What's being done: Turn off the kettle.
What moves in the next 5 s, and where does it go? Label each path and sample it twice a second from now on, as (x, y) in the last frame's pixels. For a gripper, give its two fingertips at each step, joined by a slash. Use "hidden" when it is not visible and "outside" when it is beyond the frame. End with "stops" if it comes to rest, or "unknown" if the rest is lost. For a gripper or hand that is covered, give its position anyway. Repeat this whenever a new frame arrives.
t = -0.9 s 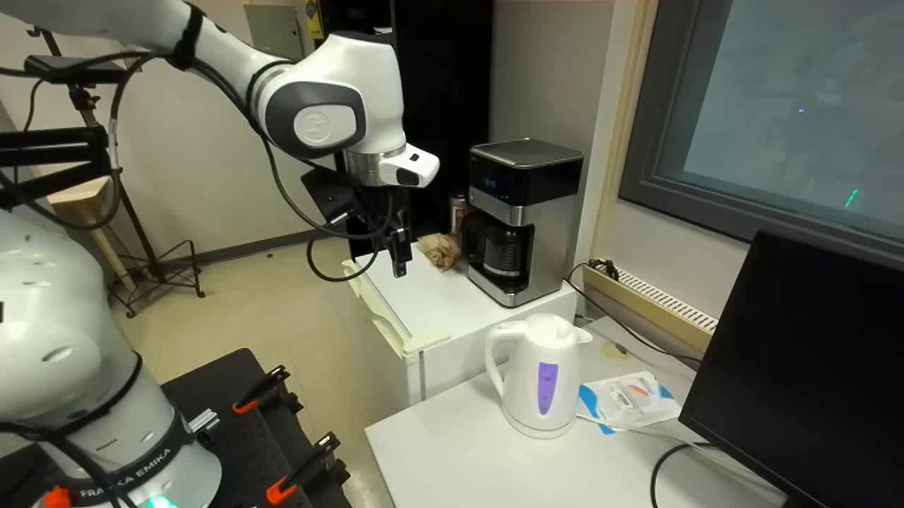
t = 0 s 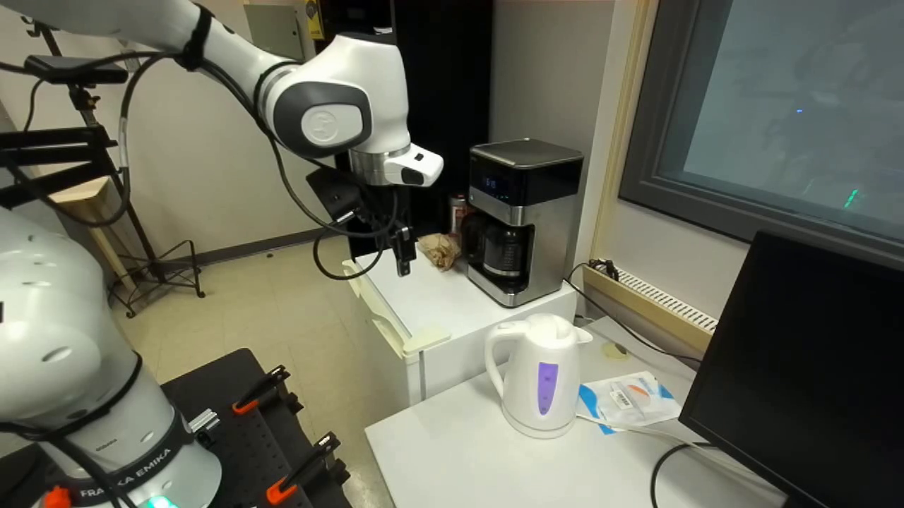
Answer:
gripper: (405, 274)/(386, 250) (418, 275)/(404, 258) (430, 276)/(428, 274) (451, 285)/(451, 284) (470, 297)/(470, 297) (489, 309)/(489, 309) (500, 314)/(500, 313) (505, 318)/(505, 317) stops

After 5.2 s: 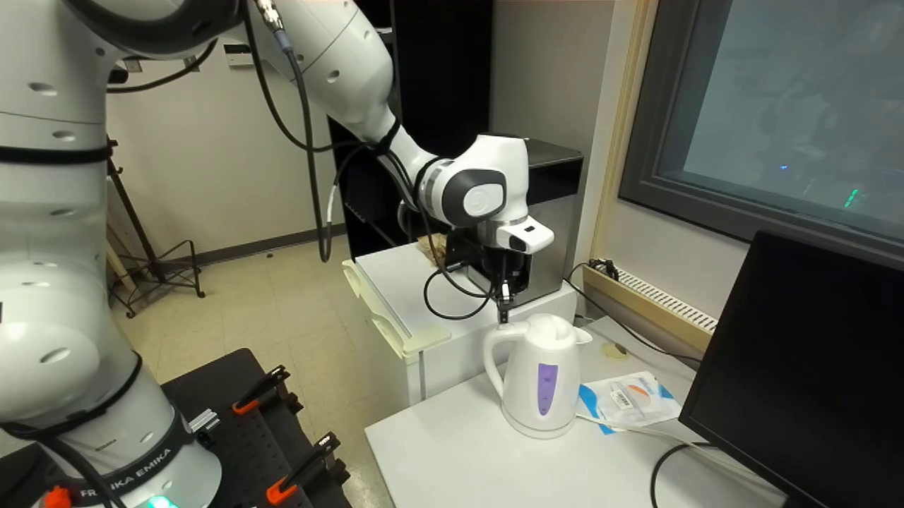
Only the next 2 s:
gripper: (505, 322)/(505, 322) (499, 325)/(499, 325) (491, 331)/(491, 331) (482, 329)/(482, 328) (462, 325)/(462, 325)

